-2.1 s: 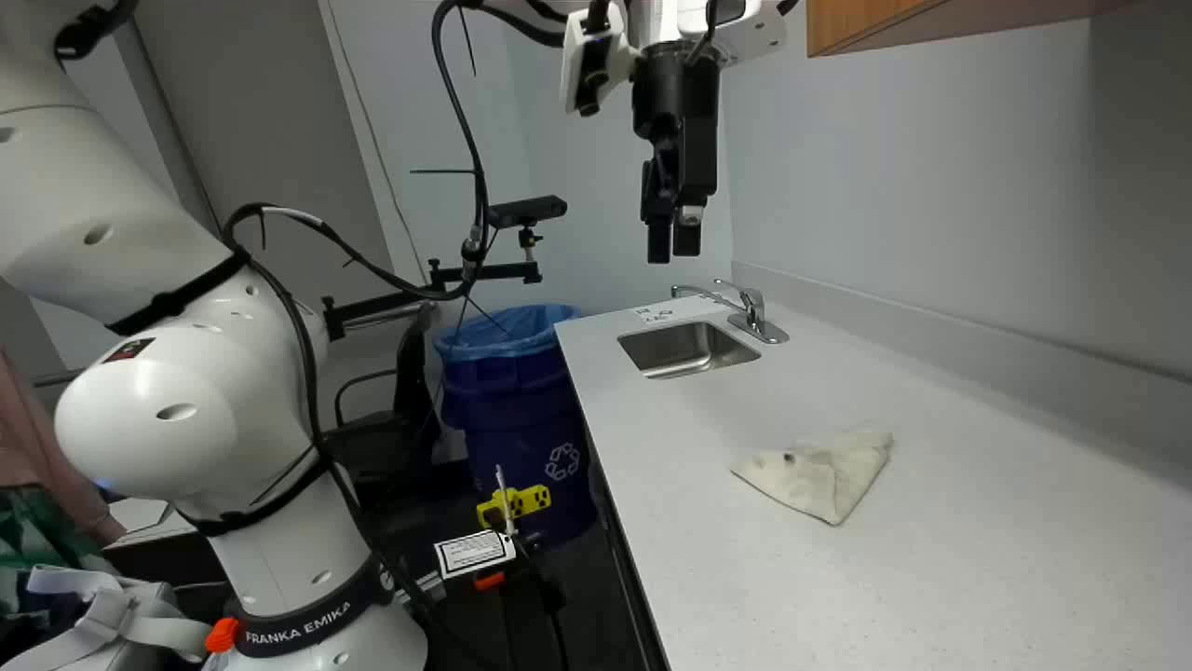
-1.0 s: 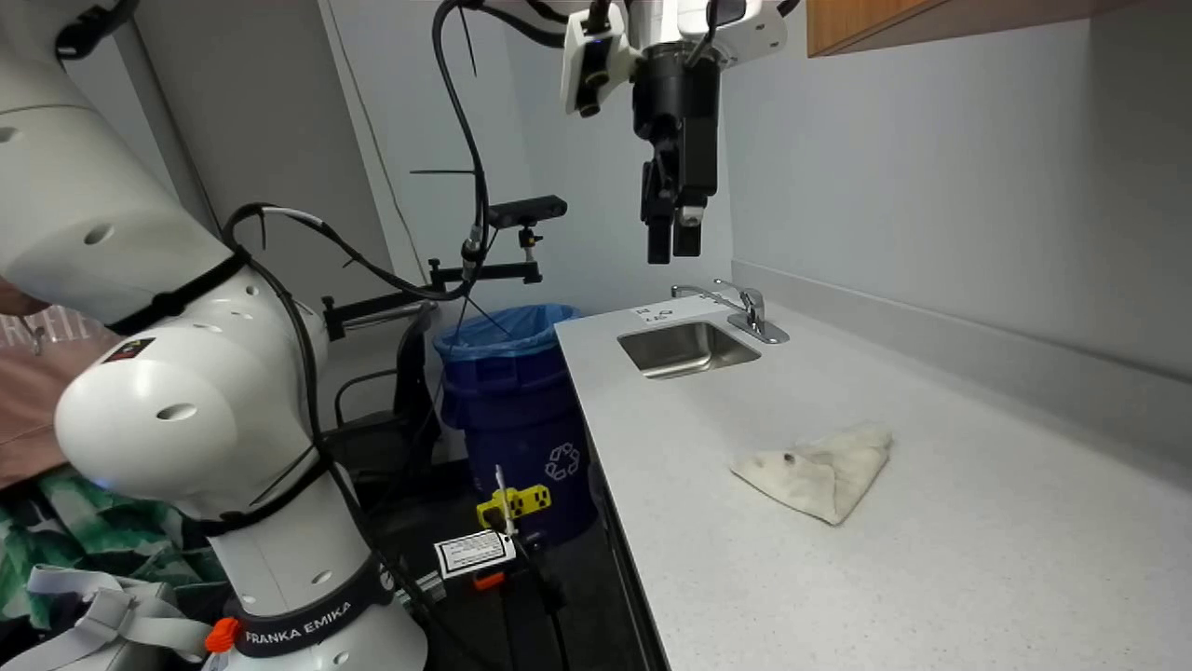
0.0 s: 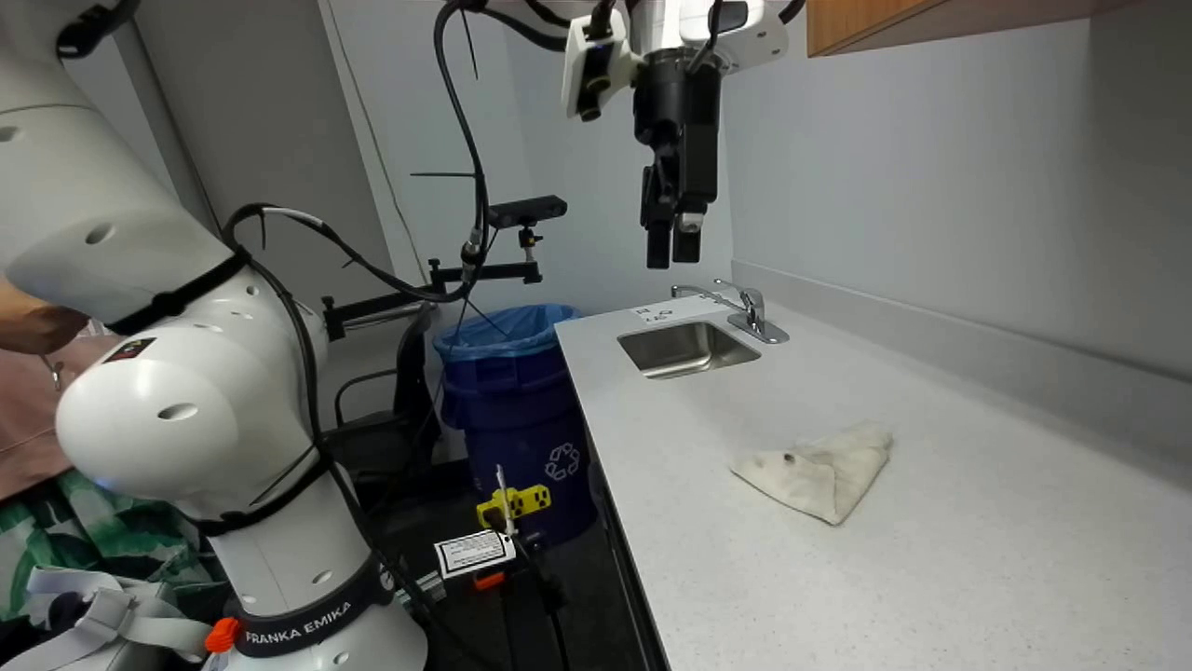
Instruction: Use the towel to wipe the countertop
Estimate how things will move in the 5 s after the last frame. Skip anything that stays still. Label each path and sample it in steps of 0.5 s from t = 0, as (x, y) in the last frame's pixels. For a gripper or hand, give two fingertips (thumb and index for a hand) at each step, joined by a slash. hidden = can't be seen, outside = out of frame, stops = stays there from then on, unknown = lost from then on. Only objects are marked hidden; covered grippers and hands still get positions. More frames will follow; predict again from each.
operator's hand: outside outside outside outside outside outside outside (157, 490)/(171, 507) (148, 486)/(163, 501) (147, 487)/(161, 504) (107, 462)/(124, 481)
gripper: (687, 261)/(662, 269) (696, 310)/(668, 308) (755, 333)/(721, 324) (811, 362)/(773, 343) (815, 405)/(780, 380) (803, 437)/(773, 406) (789, 460)/(764, 425) (792, 480)/(771, 442) (790, 486)/(769, 448) (781, 485)/(767, 459) (777, 474)/(775, 471)

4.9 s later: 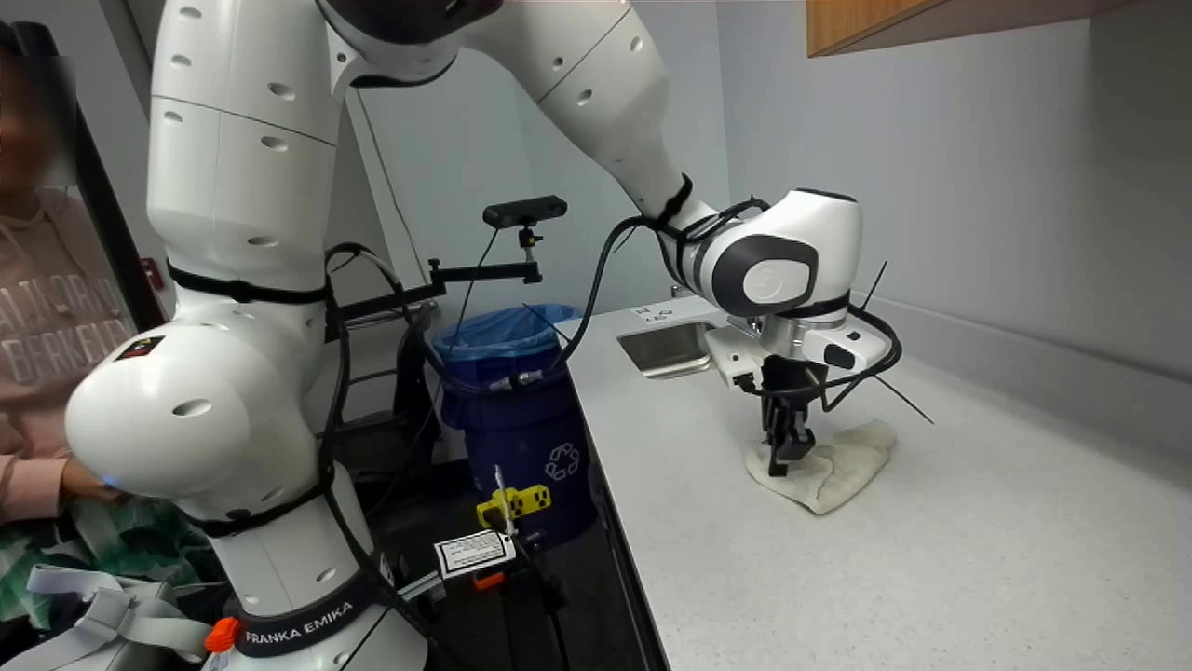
white towel: (821, 466) (804, 466) (773, 455) (742, 444) (748, 406) (763, 401) (793, 437) (787, 454) (782, 460) (786, 461) (796, 458)
operator's hand: (116, 472)/(130, 490) (53, 396)/(85, 422) (65, 365)/(98, 390) (82, 337)/(116, 360) (127, 347)/(153, 369) outside outside outside outside (171, 485)/(186, 503) outside
gripper: (778, 476)/(775, 469) (758, 471)/(757, 469) (698, 462)/(697, 460) (694, 419)/(693, 417) (731, 366)/(730, 364) (770, 344)/(768, 343) (805, 386)/(804, 385) (794, 423)/(792, 422) (778, 443)/(777, 442) (785, 456)/(784, 454) (797, 456)/(796, 454)

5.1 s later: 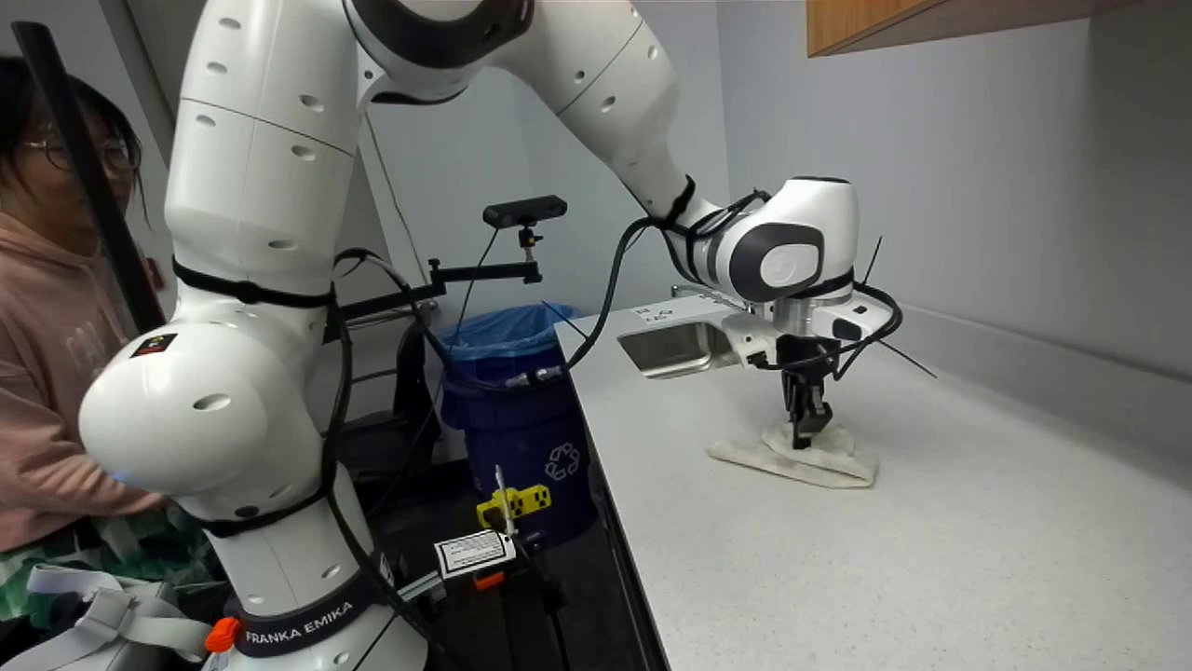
white towel: (799, 457) (799, 430) (805, 425) (807, 430) (801, 443) (796, 465) (792, 487) (787, 507) (782, 514) (777, 488) (773, 451)
operator's hand: outside outside outside outside (129, 495)/(154, 508) (77, 502)/(102, 520) (26, 510)/(51, 532) (28, 513)/(56, 539) (123, 497)/(145, 518) outside outside
gripper: (802, 450)/(801, 448) (800, 404)/(798, 403) (814, 393)/(813, 392) (830, 419)/(829, 417) (825, 432)/(824, 430) (833, 460)/(833, 458) (830, 486)/(831, 484) (828, 509)/(829, 506) (823, 515)/(824, 512) (786, 464)/(786, 462) (788, 405)/(787, 403)

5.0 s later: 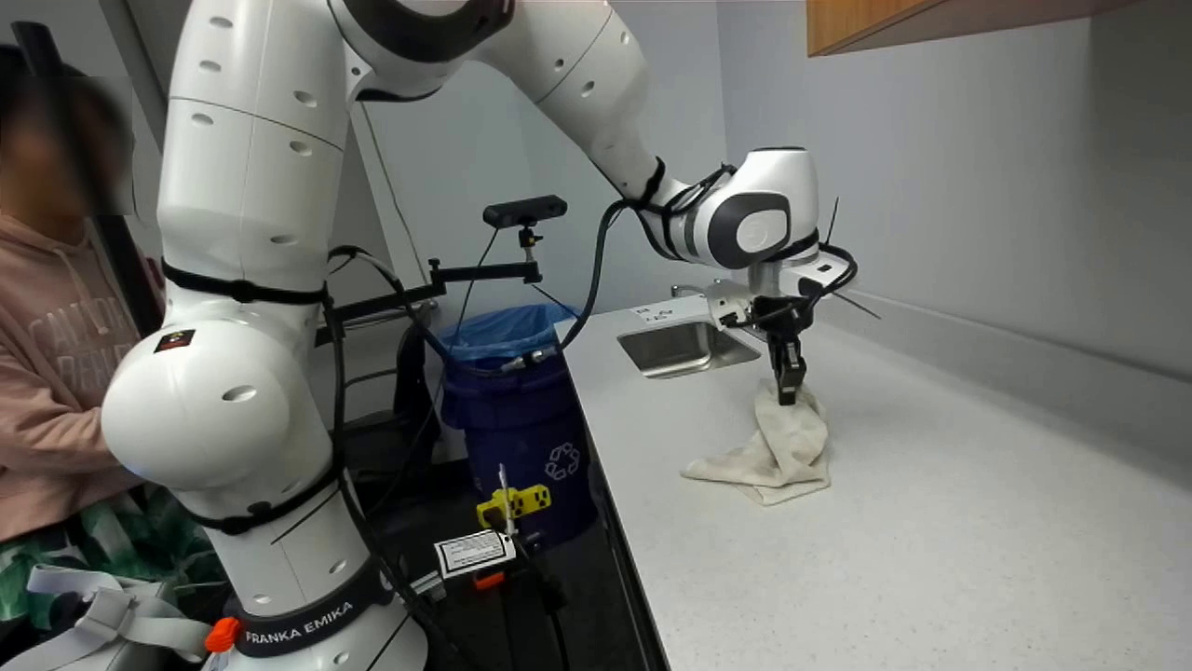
white towel: (773, 451) (790, 392) (799, 408) (793, 419) (788, 417) (772, 398) (766, 391) (793, 404) (844, 434) (869, 456) (866, 460)
operator's hand: outside outside outside outside outside outside outside outside (164, 505)/(190, 529) (138, 511)/(175, 533) outside
gripper: (788, 405)/(787, 403) (802, 336)/(801, 335) (812, 387)/(811, 386) (803, 419)/(802, 418) (798, 415)/(797, 414) (777, 396)/(775, 395) (751, 377)/(750, 376) (780, 396)/(779, 395) (837, 425)/(835, 424) (867, 457)/(866, 455) (857, 450)/(857, 448)

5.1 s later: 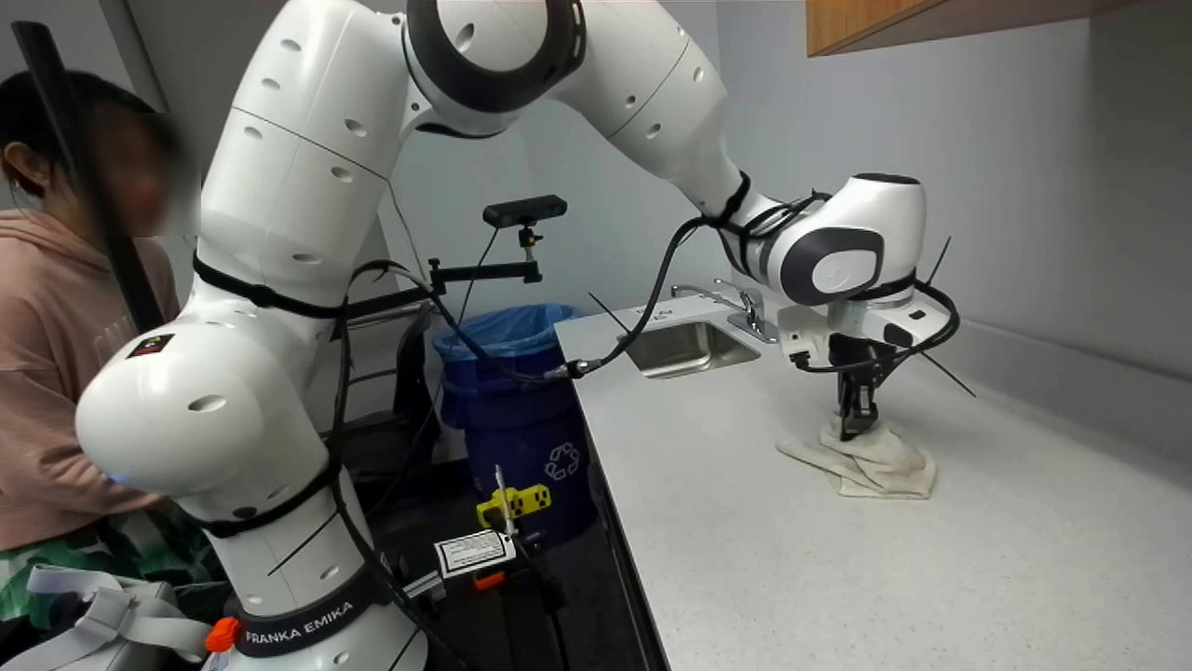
white towel: (866, 460) (826, 435) (786, 410) (800, 420) (822, 435) (841, 454) (848, 466) (836, 451) (831, 450) (830, 457) (829, 460)
operator's hand: outside outside outside outside outside (153, 507)/(186, 531) outside outside outside (74, 347)/(116, 367) (51, 325)/(97, 342)
gripper: (851, 445)/(851, 443) (788, 411)/(787, 409) (758, 384)/(756, 383) (800, 400)/(798, 399) (834, 426)/(833, 424) (872, 462)/(871, 460) (853, 451)/(852, 450) (809, 400)/(807, 399) (805, 384)/(798, 378) (805, 388)/(783, 370) (781, 410)/(758, 386)

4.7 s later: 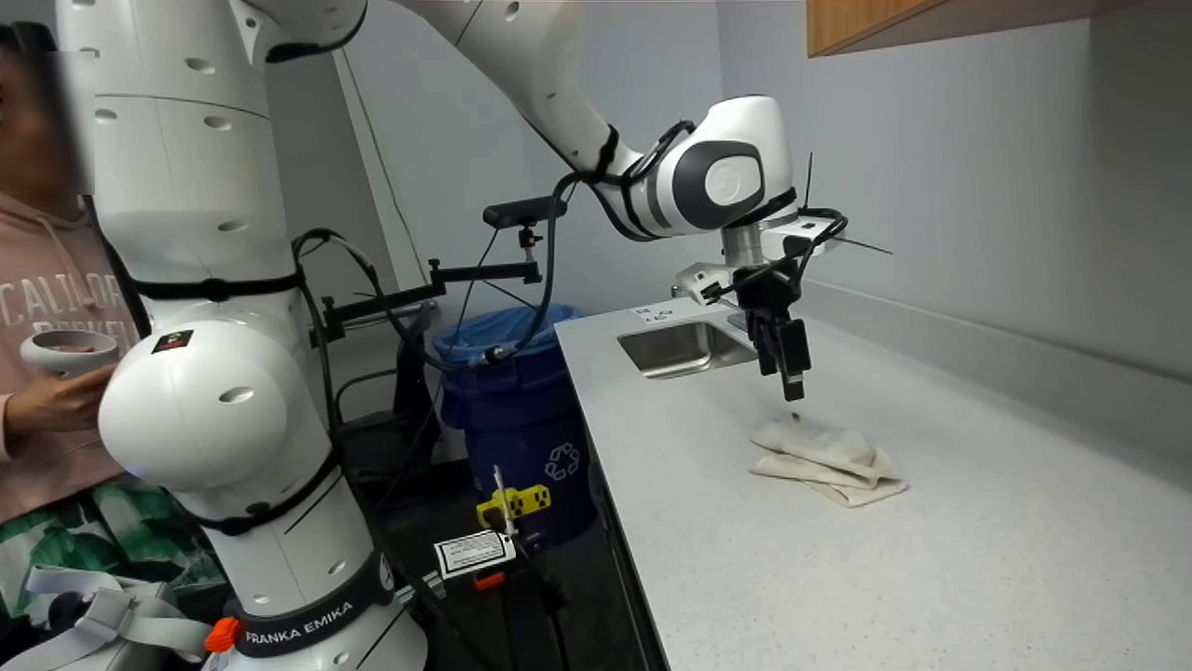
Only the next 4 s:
operator's hand: (74, 347)/(116, 367) (33, 308)/(83, 321) (20, 291)/(71, 303) outside outside outside outside outside outside
gripper: (796, 397)/(772, 374) (773, 413)/(750, 390) (760, 388)/(739, 368) (749, 375)/(730, 355) stops

